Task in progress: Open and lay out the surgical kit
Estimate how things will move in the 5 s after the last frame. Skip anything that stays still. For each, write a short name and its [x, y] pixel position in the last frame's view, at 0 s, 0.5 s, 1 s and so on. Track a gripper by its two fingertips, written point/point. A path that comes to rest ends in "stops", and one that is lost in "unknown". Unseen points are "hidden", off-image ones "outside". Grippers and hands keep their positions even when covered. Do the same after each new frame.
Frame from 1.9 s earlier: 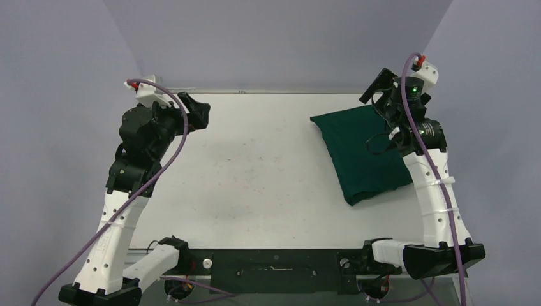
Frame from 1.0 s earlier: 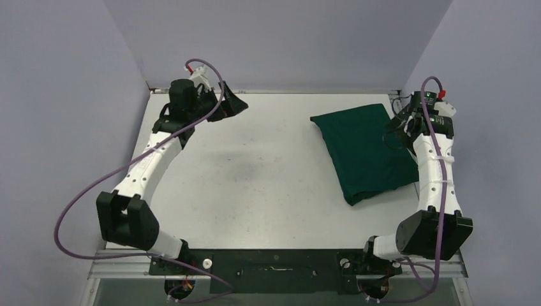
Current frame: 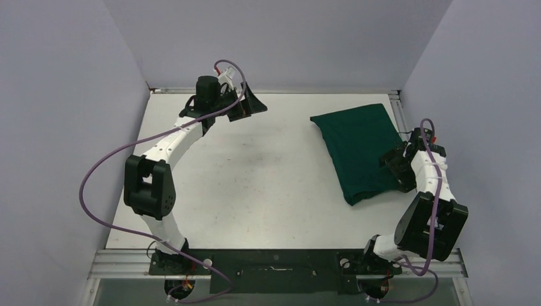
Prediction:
green cloth-wrapped surgical kit: [365, 152] [363, 151] [345, 140] [310, 135] [290, 134] [287, 134] [285, 132] [282, 130] [276, 124] stops
left gripper: [267, 109]/[248, 117] [266, 110]/[246, 117] [265, 111]/[246, 118] [260, 117]/[242, 123] [255, 127]/[238, 133] [253, 129]/[236, 135] [249, 131]/[234, 136] [244, 133]/[232, 139] [238, 131]/[227, 138] [237, 130]/[226, 137] [243, 116]/[232, 123]
right gripper: [380, 161]/[401, 188] [384, 168]/[400, 187] [373, 160]/[382, 173] [351, 136]/[350, 153] [328, 121]/[326, 143] [332, 112]/[328, 134] [331, 115]/[327, 135] [325, 122]/[323, 141] [320, 116]/[317, 133] [319, 116]/[317, 132] [325, 119]/[330, 135]

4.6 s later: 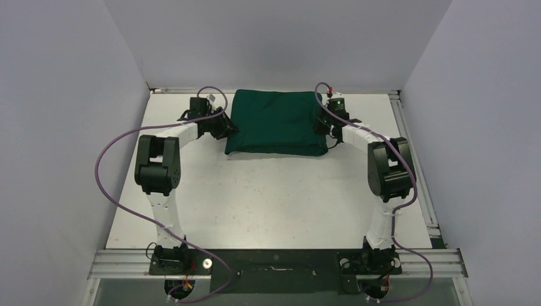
left gripper: [238, 130]/[227, 137] [244, 113]/[233, 121] [251, 96]/[240, 105] [315, 114]/[301, 131] [353, 133]/[334, 154] [348, 141]/[326, 159] [345, 140]/[324, 158] [344, 135]/[325, 153] [341, 136]/[326, 151] [332, 138]/[323, 147] [308, 127]/[304, 130]
right gripper: [320, 117]/[317, 133] [326, 119]/[332, 136] [332, 122]/[348, 139] [354, 135]/[369, 154] [365, 144]/[380, 165] stops

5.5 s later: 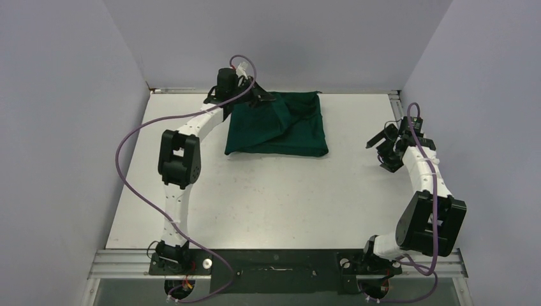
green cloth-wrapped surgical kit: [276, 123] [269, 123] [261, 121] [248, 123] [237, 126] stops
left gripper: [276, 98]/[272, 101] [225, 103]/[222, 106] [176, 112]/[173, 116] [175, 109]/[166, 113] [178, 105]/[164, 110] [200, 123]/[183, 136] [203, 133]/[187, 147] [202, 139]/[188, 153] [200, 139]/[185, 153] [199, 139]/[182, 154] [198, 139]/[180, 155]
right gripper: [366, 147]/[381, 167] [360, 144]/[376, 164] [354, 142]/[371, 160] [346, 137]/[362, 154] [333, 132]/[349, 148] [277, 135]/[292, 137] [257, 145]/[269, 144] [246, 153]/[255, 151] [243, 152]/[252, 150] [244, 148]/[250, 147] [248, 140]/[253, 141]

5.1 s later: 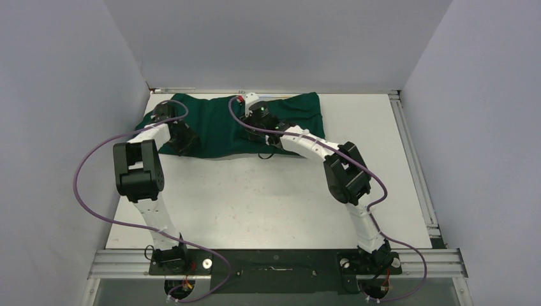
green cloth-wrapped surgical kit: [235, 126] [235, 126] [235, 126] [235, 126] [235, 126] [235, 126] [242, 124] [257, 125] [275, 128] stops
left gripper: [198, 139]/[180, 155] [198, 139]/[180, 155] [197, 139]/[179, 155] [197, 139]/[179, 155] [197, 139]/[179, 155] [197, 139]/[179, 155] [197, 139]/[179, 155] [197, 139]/[179, 155] [196, 136]/[178, 152] [190, 117]/[169, 131] [179, 104]/[158, 116]
right gripper: [249, 138]/[254, 139] [281, 125]/[289, 128] [320, 116]/[332, 122] [280, 113]/[294, 122] [282, 120]/[288, 133] [291, 131]/[295, 135] [327, 126]/[331, 129] [364, 121]/[377, 123] [376, 125]/[407, 126] [347, 132]/[362, 146] [355, 137]/[372, 149]

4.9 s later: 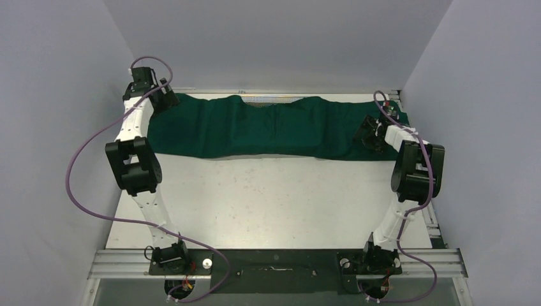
left gripper: [178, 102]/[158, 114] [181, 119]/[160, 132] [175, 106]/[152, 120] [170, 83]/[149, 96] [175, 87]/[155, 100] [175, 98]/[157, 110] [172, 101]/[158, 112] [174, 106]/[164, 113] [174, 106]/[167, 111] [157, 102]/[146, 99] [153, 100]/[141, 100]
right gripper: [354, 138]/[372, 150] [360, 130]/[373, 141] [362, 125]/[376, 137] [365, 113]/[380, 129] [361, 112]/[378, 129] [358, 116]/[377, 133] [354, 116]/[374, 134] [353, 116]/[373, 134] [353, 114]/[373, 132] stops

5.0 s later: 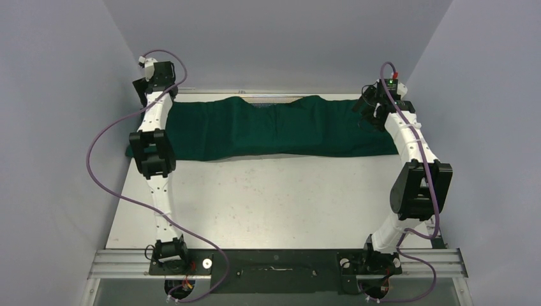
left gripper: [153, 100]/[140, 100] [158, 109]/[142, 109] [158, 110]/[145, 111] [157, 109]/[148, 110] [156, 106]/[150, 107] [158, 99]/[152, 100] [171, 122]/[166, 124] [187, 155]/[180, 162] [190, 123]/[167, 137] [181, 143]/[162, 171] [182, 145]/[167, 170]
right gripper: [353, 110]/[374, 129] [351, 113]/[374, 131] [350, 112]/[373, 131] [347, 109]/[370, 128] [343, 107]/[367, 127] [342, 106]/[366, 125] [341, 102]/[363, 124] [333, 115]/[353, 133] [336, 120]/[353, 139] [336, 119]/[354, 138] [340, 118]/[358, 137]

